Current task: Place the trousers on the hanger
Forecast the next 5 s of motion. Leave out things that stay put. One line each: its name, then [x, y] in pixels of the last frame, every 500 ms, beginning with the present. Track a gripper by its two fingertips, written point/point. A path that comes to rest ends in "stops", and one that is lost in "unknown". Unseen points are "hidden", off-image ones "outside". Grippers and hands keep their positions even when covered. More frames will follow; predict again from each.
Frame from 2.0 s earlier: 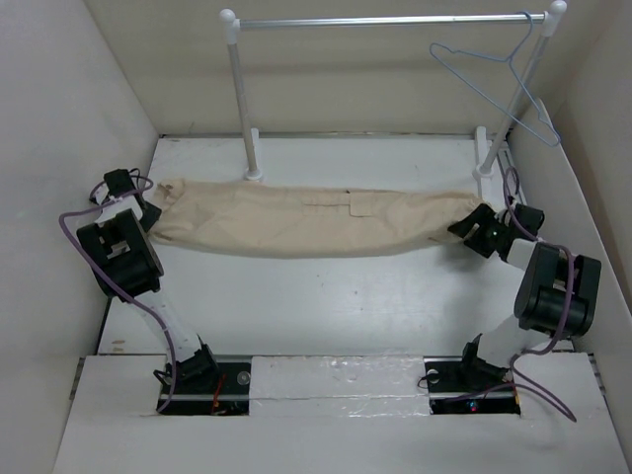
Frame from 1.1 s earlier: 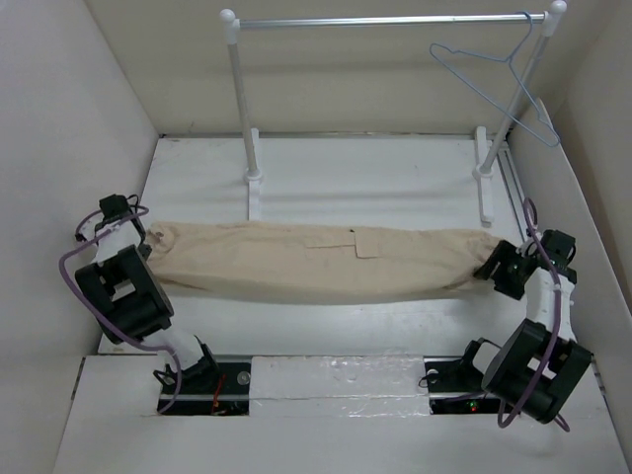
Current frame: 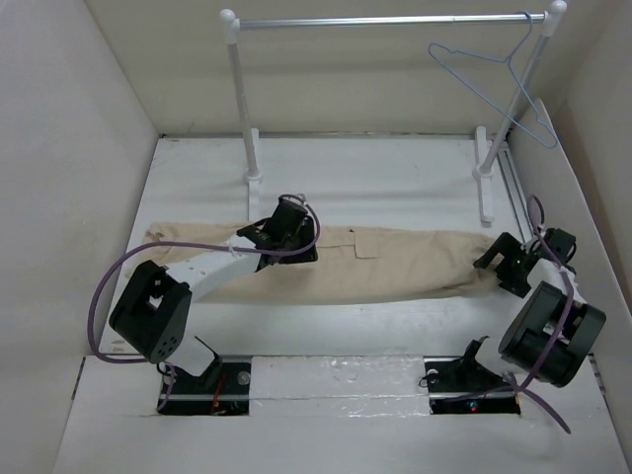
beige trousers: [324, 264] [338, 260] [382, 249] [350, 258] [315, 263] [287, 274] stops
robot's left gripper: [302, 256]/[316, 255] [281, 270]/[295, 268] [341, 278]/[356, 281] [288, 188]/[306, 183] [190, 155]/[209, 143] [176, 161]/[196, 148] [255, 260]/[272, 253] [235, 266]/[253, 256] [308, 223]/[311, 222] [336, 257]/[338, 257] [330, 261]/[332, 261]
robot's right gripper: [477, 264]/[501, 284] [487, 263]/[487, 264] [550, 180]/[553, 181] [433, 188]/[435, 188] [292, 205]/[294, 204] [229, 289]/[250, 266] [353, 257]/[353, 257] [366, 294]/[366, 294] [446, 89]/[446, 89] [528, 92]/[563, 85] [519, 108]/[547, 102]

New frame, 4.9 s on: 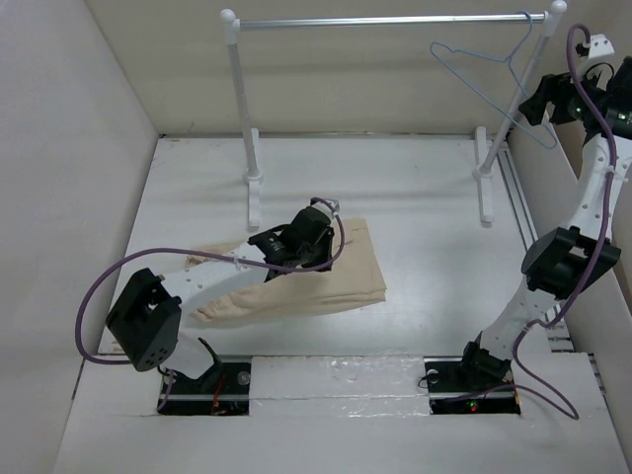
blue wire hanger: [499, 81] [499, 77] [483, 57] [453, 127] [423, 183] [401, 205] [395, 219] [392, 236] [387, 260] [380, 254] [381, 254]
robot's left gripper: [331, 261]/[333, 262] [330, 261]/[332, 261] [335, 238]/[348, 240] [362, 160]/[385, 162] [392, 180]/[416, 181] [385, 185]/[408, 184] [387, 182]/[390, 182] [374, 208]/[376, 207] [371, 232]/[374, 231] [364, 234]/[366, 234] [362, 238]/[364, 237]
robot's right gripper: [521, 105]/[552, 98] [520, 108]/[520, 108] [507, 91]/[507, 91] [474, 159]/[474, 159] [440, 208]/[440, 208] [418, 233]/[418, 233] [417, 239]/[417, 239] [409, 249]/[435, 233] [395, 259]/[415, 241] [380, 266]/[389, 258] [367, 265]/[378, 259]

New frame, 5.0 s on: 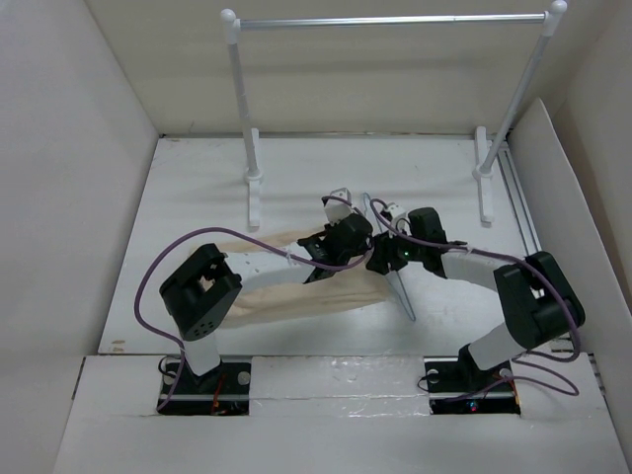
beige trousers: [289, 274] [289, 274] [289, 274] [296, 271] [323, 262] [336, 259] [336, 259] [336, 259] [342, 243] [343, 241] [350, 223]
blue wire hanger: [381, 254] [381, 254] [380, 255] [376, 256] [355, 261] [339, 263] [341, 264] [342, 263] [355, 227] [360, 214] [364, 197]
robot's left gripper: [362, 238]/[364, 237] [361, 239]/[363, 238] [359, 239]/[362, 239] [358, 240]/[360, 239] [332, 247]/[334, 246] [313, 246]/[315, 246] [327, 233]/[329, 233] [340, 231]/[343, 232] [357, 181]/[360, 182] [362, 171]/[365, 172] [353, 150]/[385, 158]
robot's right gripper: [367, 265]/[378, 258] [378, 248]/[390, 235] [368, 260]/[380, 251] [365, 261]/[365, 261] [401, 234]/[401, 234] [413, 240]/[413, 240] [408, 241]/[408, 241] [404, 246]/[413, 244] [397, 216]/[420, 198] [344, 232]/[359, 217] [349, 220]/[349, 220]

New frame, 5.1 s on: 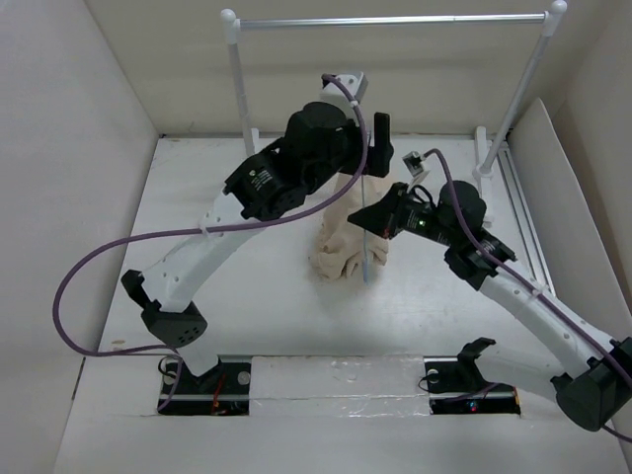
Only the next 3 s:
beige trousers: [352, 219] [405, 149] [452, 130] [463, 130] [472, 136] stops
blue wire hanger: [364, 194] [428, 104] [474, 77] [490, 78] [493, 87] stops
robot's left gripper: [348, 140]/[392, 149] [246, 116]/[289, 114] [274, 217]/[314, 213] [274, 218]/[312, 212] [280, 220]/[320, 214] [279, 198]/[321, 191] [269, 239]/[310, 234]
robot's right gripper: [349, 212]/[349, 212] [401, 112]/[401, 112] [461, 77]/[461, 77] [470, 90]/[470, 90] [482, 87]/[497, 100] [505, 98]/[537, 102] [429, 259]/[461, 254]

